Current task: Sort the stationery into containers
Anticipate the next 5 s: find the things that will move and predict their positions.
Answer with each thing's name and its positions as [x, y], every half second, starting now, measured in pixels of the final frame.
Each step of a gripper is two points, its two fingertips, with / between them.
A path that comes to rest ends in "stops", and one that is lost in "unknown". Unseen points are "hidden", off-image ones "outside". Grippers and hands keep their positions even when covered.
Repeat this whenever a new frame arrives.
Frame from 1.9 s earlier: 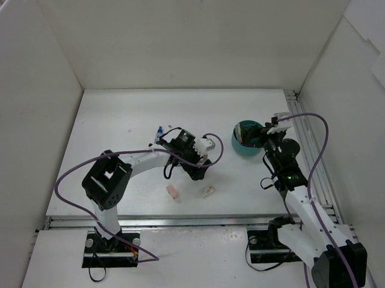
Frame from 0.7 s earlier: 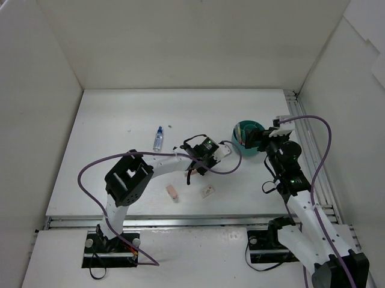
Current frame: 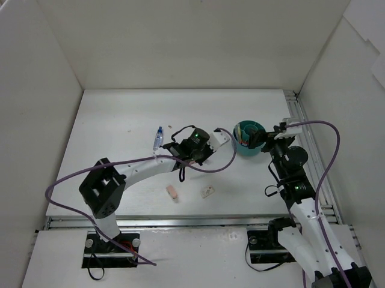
orange highlighter: [196, 160] [217, 131] [234, 115] [237, 118] [238, 126] [237, 131] hidden hidden [236, 132] stops
robot's left gripper: [206, 153]/[207, 153] [225, 109]/[226, 109] [235, 108]/[236, 108] [237, 110]/[237, 110] [238, 119]/[238, 119] [236, 125]/[242, 126] [197, 115]/[216, 119] [123, 141]/[145, 135] [119, 157]/[139, 150] [128, 155]/[148, 150] [131, 154]/[151, 151]
robot's right gripper: [250, 128]/[272, 126] [253, 127]/[276, 126] [258, 128]/[281, 128] [257, 128]/[280, 128] [257, 128]/[279, 128] [256, 129]/[279, 128] [240, 130]/[261, 124] [188, 163]/[199, 147] [183, 156]/[198, 144] [198, 172]/[213, 162] [197, 175]/[212, 165]

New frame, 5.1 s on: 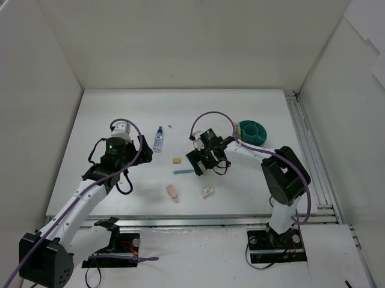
blue highlighter: [185, 171] [185, 171] [185, 170] [185, 172] [185, 173] [185, 172] [185, 172] [185, 177] stops
robot's right gripper: [197, 174]/[211, 165] [191, 158]/[205, 148] [193, 162]/[197, 158] [197, 167]/[199, 165] [203, 166]/[204, 165] [199, 152]/[200, 151] [198, 163]/[199, 162] [198, 166]/[201, 157] [193, 173]/[197, 165] [194, 173]/[195, 172] [200, 146]/[200, 145]

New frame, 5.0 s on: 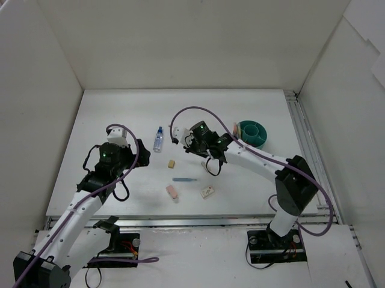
grey-green highlighter: [196, 154] hidden [240, 118] [247, 122] [245, 129] [241, 132] hidden [241, 133] stops
robot's left gripper: [128, 154]/[148, 152] [127, 154]/[148, 152] [128, 155]/[149, 153] [130, 157]/[150, 155] [130, 157]/[150, 155] [131, 156]/[151, 155] [153, 157]/[171, 166] [180, 162]/[192, 177] [186, 171]/[197, 187] [196, 172]/[200, 178] [193, 173]/[198, 179]
robot's right gripper: [199, 149]/[199, 148] [234, 111]/[234, 110] [242, 117]/[241, 116] [250, 123]/[249, 123] [247, 128]/[246, 128] [243, 132]/[237, 127] [225, 116]/[216, 95] [243, 98]/[271, 92] [249, 109]/[275, 109] [250, 111]/[276, 111] [251, 114]/[276, 114]

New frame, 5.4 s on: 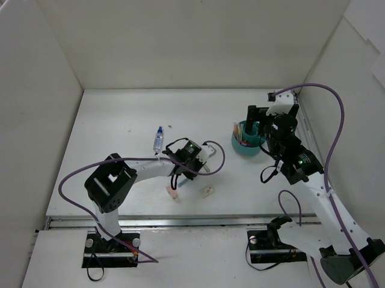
blue highlighter: [187, 179] [182, 175] [212, 124] [235, 116] [243, 117] [239, 127] [238, 124] [240, 123] [239, 128] [239, 133] [240, 136]
robot's left gripper: [196, 175]/[196, 175] [190, 168]/[191, 168] [216, 112]/[216, 112] [241, 108]/[241, 108] [246, 109]/[246, 109] [241, 121]/[241, 121] [240, 118]/[240, 118] [242, 115]/[242, 115] [239, 120]/[239, 120] [235, 127]/[242, 128] [224, 125]/[236, 131]
robot's right gripper: [249, 115]/[274, 114] [249, 115]/[275, 115] [260, 124]/[285, 128] [274, 127]/[298, 135] [273, 128]/[297, 136] [272, 129]/[297, 136] [272, 129]/[296, 136] [272, 129]/[297, 136] [271, 129]/[295, 136] [269, 129]/[294, 136] [262, 130]/[287, 134]

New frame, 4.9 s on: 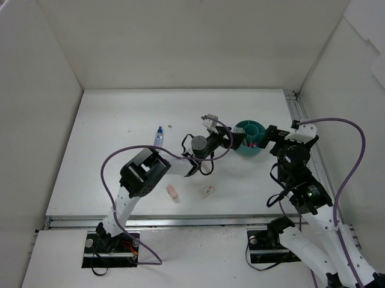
small yellow eraser: hidden [171, 164] [171, 164] [171, 164] [171, 164] [171, 164] hidden hidden hidden hidden [244, 112]
robot's left gripper: [232, 128]/[246, 133] [193, 112]/[210, 116] [145, 152]/[165, 150] [144, 159]/[163, 157] [148, 163]/[167, 163] [155, 162]/[174, 163] [158, 163]/[177, 166] [160, 164]/[177, 167] [167, 162]/[179, 165] [175, 163]/[176, 164] [221, 117]/[222, 118]
robot's right gripper: [266, 130]/[291, 135] [244, 130]/[268, 128] [203, 156]/[220, 147] [201, 169]/[204, 167] [219, 134]/[220, 134] [253, 123]/[254, 123] [249, 121]/[250, 121] [247, 129]/[251, 129] [246, 119]/[268, 119] [257, 122]/[279, 125] [275, 135]/[296, 145]

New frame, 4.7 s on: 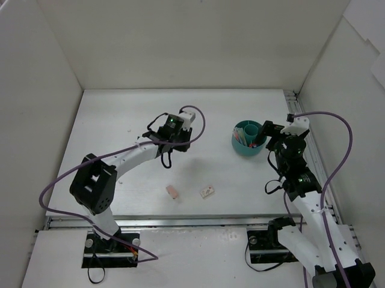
small yellow eraser: hidden [244, 112] [252, 116] [256, 120] hidden hidden hidden hidden hidden hidden hidden
robot's left gripper: [187, 145]/[189, 146] [244, 114]/[245, 116] [256, 124]/[257, 125] [254, 123]/[256, 124] [250, 123]/[259, 132] [228, 116]/[243, 130] [155, 149]/[174, 153] [135, 153]/[156, 154] [130, 157]/[152, 157] stops
robot's right gripper: [260, 128]/[282, 132] [284, 142]/[304, 155] [285, 148]/[305, 161] [282, 148]/[302, 160] [281, 148]/[302, 160] [259, 147]/[281, 150] [203, 194]/[209, 173] [208, 201]/[209, 181] [206, 189]/[206, 185] [207, 162]/[209, 159] [258, 116]/[263, 116]

